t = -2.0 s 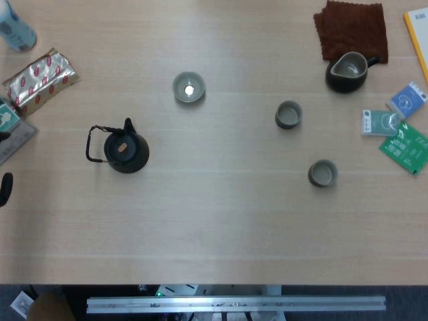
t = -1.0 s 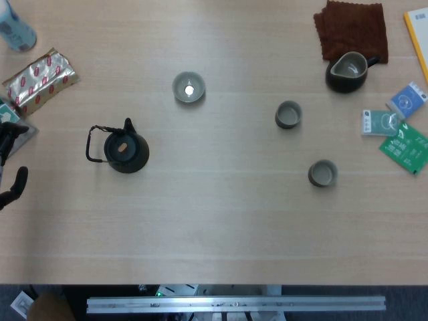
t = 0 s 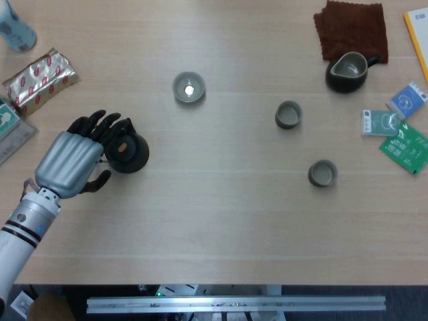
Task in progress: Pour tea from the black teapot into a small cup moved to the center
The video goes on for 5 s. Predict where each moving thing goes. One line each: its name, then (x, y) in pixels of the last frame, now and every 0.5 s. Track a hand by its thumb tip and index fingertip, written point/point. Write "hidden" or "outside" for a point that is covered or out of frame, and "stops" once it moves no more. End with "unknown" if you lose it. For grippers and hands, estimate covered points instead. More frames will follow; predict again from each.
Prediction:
black teapot: (124, 148) (124, 148) (124, 148) (122, 147) (120, 141) (118, 138) (118, 138) (121, 141) (127, 153) (129, 158) (130, 159)
left robot hand: (108, 172)/(128, 121) (114, 169)/(133, 121) (109, 167)/(127, 120) (99, 157)/(117, 113) (92, 142)/(109, 97) (90, 136)/(103, 91) (92, 141)/(90, 99) (103, 147)/(100, 106) (121, 158)/(117, 117) (122, 155)/(119, 113) (133, 145)/(120, 115)

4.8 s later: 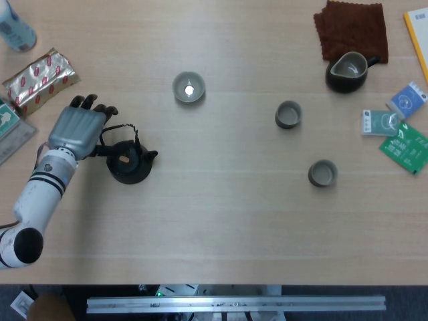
black teapot: (130, 159) (130, 160) (131, 165) (131, 168) (131, 171) stops
left robot hand: (128, 145)/(117, 112) (142, 144)/(125, 120) (152, 150)/(134, 131) (143, 168)/(128, 141) (135, 185)/(115, 156) (136, 195)/(116, 164) (138, 203)/(118, 170) (143, 206)/(124, 174) (148, 210)/(130, 179) (150, 211)/(132, 184) (148, 213)/(130, 190)

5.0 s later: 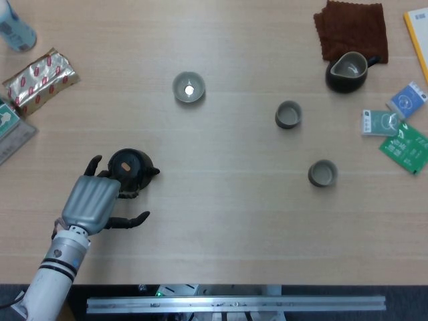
black teapot: (130, 172) (130, 172) (130, 173) (130, 174) (130, 175) (129, 176) (127, 180) (116, 169) (105, 156) (102, 148) (105, 148)
left robot hand: (148, 213)/(130, 190) (147, 215)/(128, 193) (146, 218)/(126, 197) (147, 220)/(125, 203) (148, 218)/(125, 209) (153, 210)/(123, 210) (155, 190)/(115, 207) (130, 171)/(101, 191) (111, 164)/(90, 176) (102, 159)/(84, 168) (99, 156)/(81, 164)

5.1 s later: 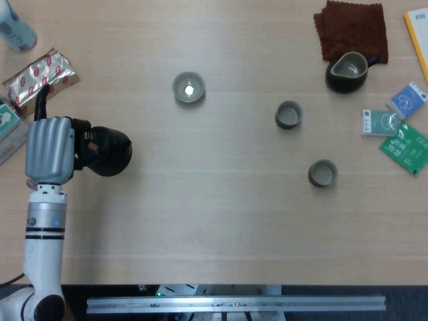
black teapot: (106, 150) (85, 143) (88, 148) (89, 157) (86, 163) (83, 167) (81, 167) (81, 167) (79, 166) (78, 166) (76, 168)
small grey cup: (323, 173) (323, 173) (323, 173) (323, 173) (323, 173) (323, 173) (322, 173) (316, 172) (287, 168) (242, 164) (216, 160)
left robot hand: (99, 156)/(80, 163) (95, 155)/(78, 163) (100, 160)/(82, 169) (101, 170)/(84, 178) (98, 176)/(81, 184) (94, 179)/(76, 187) (93, 180)/(74, 188) (92, 180)/(73, 188) (91, 179)/(72, 188) (91, 179)/(71, 190) (89, 181)/(69, 192)
right robot hand: outside outside outside (360, 187)/(336, 154) (351, 187)/(326, 156) (341, 188)/(316, 159) (334, 185)/(312, 159) (328, 183)/(306, 158) (299, 179)/(278, 154) (254, 175)/(231, 150) (226, 170)/(200, 146)

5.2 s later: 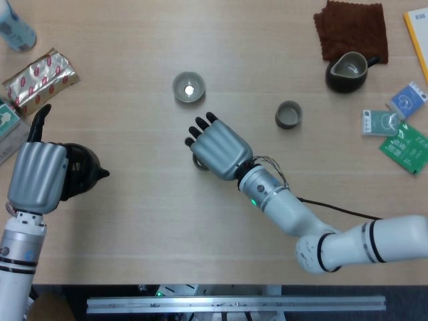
black teapot: (76, 169) (74, 171) (73, 171) (75, 172) (81, 169) (100, 163) (124, 155) (138, 147) (149, 142) (160, 144) (166, 145)
left robot hand: (89, 181)/(69, 193) (87, 182)/(66, 194) (86, 183)/(66, 195) (88, 183)/(67, 195) (96, 180)/(74, 194) (118, 168)/(95, 185) (148, 153)/(124, 174) (165, 146)/(143, 165) (177, 141)/(159, 159) (188, 143)/(173, 161) (195, 145)/(181, 162)
right robot hand: (215, 168)/(188, 144) (216, 170)/(190, 148) (217, 171)/(189, 151) (217, 171)/(186, 148) (233, 151)/(201, 122) (302, 133)/(273, 94) (400, 123)/(373, 72) outside outside outside outside

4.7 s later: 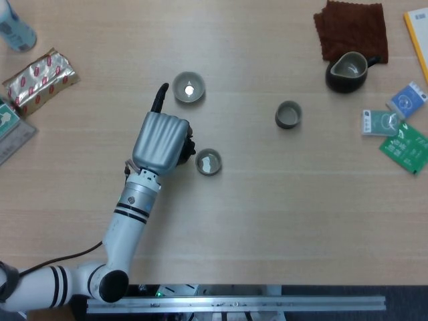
black teapot: (164, 144) (167, 145) (172, 146) (174, 146) (173, 145) (170, 144) (169, 142) (169, 142) (172, 146) (157, 142) (142, 142)
left robot hand: (193, 144)/(178, 161) (196, 146)/(183, 163) (201, 152)/(188, 166) (204, 156)/(190, 169) (203, 157)/(191, 169) (202, 157)/(190, 169) (201, 156)/(189, 168) (201, 155)/(189, 168) (202, 152)/(188, 167) (183, 144)/(163, 162) (164, 140)/(140, 161)

